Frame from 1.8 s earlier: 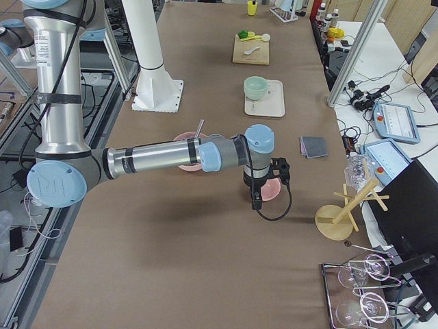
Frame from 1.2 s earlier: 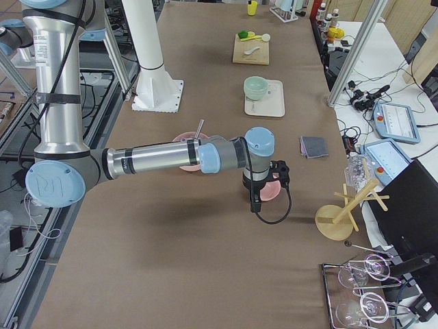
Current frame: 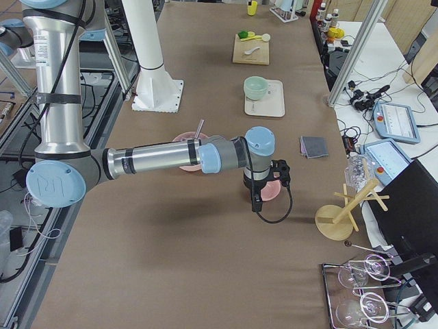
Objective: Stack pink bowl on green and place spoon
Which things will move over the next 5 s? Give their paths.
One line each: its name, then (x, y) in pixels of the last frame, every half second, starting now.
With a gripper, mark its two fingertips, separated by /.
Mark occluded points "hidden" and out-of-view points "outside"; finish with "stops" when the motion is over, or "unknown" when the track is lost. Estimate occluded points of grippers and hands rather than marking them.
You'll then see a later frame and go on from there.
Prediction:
small pink bowl: (264, 187) (264, 187) (264, 187) (264, 187) (264, 187) (264, 187) (264, 187) (264, 187) (264, 187) (267, 161) (270, 126)
robot's left gripper: (251, 0)/(248, 5) (251, 0)/(248, 5) (251, 0)/(248, 6) (252, 0)/(249, 5) (252, 0)/(249, 5) outside/(249, 5) outside/(250, 5) outside/(250, 5) outside/(250, 5) (254, 0)/(251, 6) (255, 14)/(254, 19)
robot's right gripper: (251, 188)/(255, 209) (250, 188)/(254, 210) (250, 188)/(253, 210) (249, 189)/(252, 211) (248, 185)/(252, 206) (254, 182)/(258, 202) (263, 178)/(266, 197) (260, 183)/(262, 201) (259, 194)/(260, 204) (264, 192)/(264, 193) (271, 141)/(271, 141)

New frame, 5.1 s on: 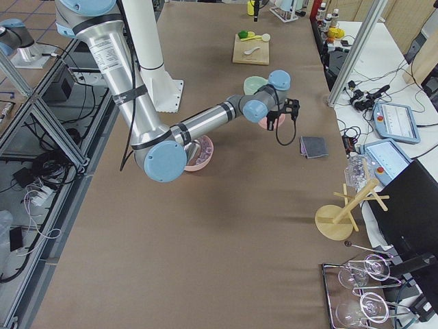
small pink bowl: (271, 119) (263, 95) (255, 74) (256, 75) (257, 76) (257, 78) (257, 82) (257, 84) hidden hidden hidden
robot's left gripper: (254, 16)/(254, 21) (256, 22)/(256, 28) (255, 29)/(255, 35) (254, 33)/(255, 40) (251, 39)/(254, 46) (251, 46)/(254, 52) (251, 50)/(252, 52) (256, 53)/(257, 53) (262, 60)/(262, 61) (260, 73)/(260, 74) (260, 73)/(262, 75)
robot's right gripper: (269, 128)/(269, 129) (257, 91)/(257, 92) (252, 83)/(252, 84) (252, 83)/(252, 84) (254, 84)/(254, 84) (256, 79)/(254, 85) (259, 71)/(254, 84) (262, 76)/(257, 90) (262, 96)/(261, 112) (259, 128)/(261, 146) (257, 134)/(260, 152)

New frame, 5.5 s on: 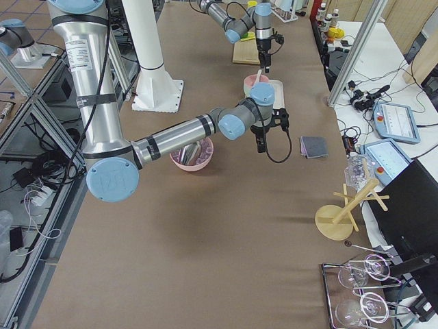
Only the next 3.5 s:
robot's left gripper: (261, 69)/(266, 73) (267, 58)/(269, 63) (269, 29)/(269, 35) (261, 11)/(259, 17) outside/(254, 3) outside/(251, 0) stops
robot's right gripper: (257, 133)/(260, 151) (257, 132)/(260, 150) (262, 148)/(266, 167) (257, 181)/(261, 202) (251, 202)/(253, 224) (249, 209)/(252, 231) stops

